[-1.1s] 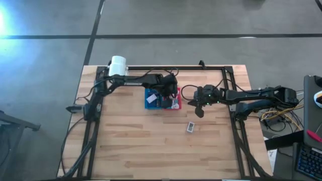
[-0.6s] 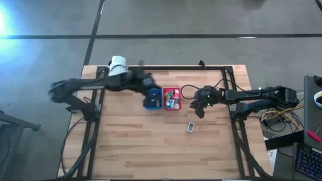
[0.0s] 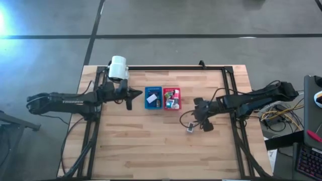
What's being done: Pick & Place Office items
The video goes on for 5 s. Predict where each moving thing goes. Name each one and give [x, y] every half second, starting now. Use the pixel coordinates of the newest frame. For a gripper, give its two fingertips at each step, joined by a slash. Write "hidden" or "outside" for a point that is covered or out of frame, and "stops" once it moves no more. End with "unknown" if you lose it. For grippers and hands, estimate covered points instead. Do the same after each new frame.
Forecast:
small gray and white box: [191, 127] [191, 127] hidden hidden hidden hidden hidden [151, 104] stops
robot's left gripper: [143, 93]/[143, 93] [142, 91]/[142, 92] [142, 93]/[142, 93] [141, 94]/[141, 94] [141, 94]/[141, 94] [141, 94]/[141, 94] [141, 94]/[141, 95] [140, 95]/[140, 95] [128, 96]/[128, 96] stops
robot's right gripper: [194, 122]/[192, 116] [195, 128]/[191, 123] [190, 129]/[185, 125] [187, 131]/[182, 127] [186, 130]/[182, 127] [160, 113]/[158, 109] [151, 106]/[150, 102] [154, 102]/[153, 94] [173, 95]/[173, 91] [194, 93]/[194, 93] [197, 95]/[197, 95]

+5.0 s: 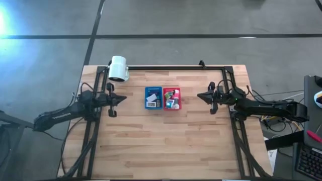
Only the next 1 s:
robot's right gripper: [197, 95]/[197, 95] [199, 91]/[199, 91] [208, 89]/[208, 89]

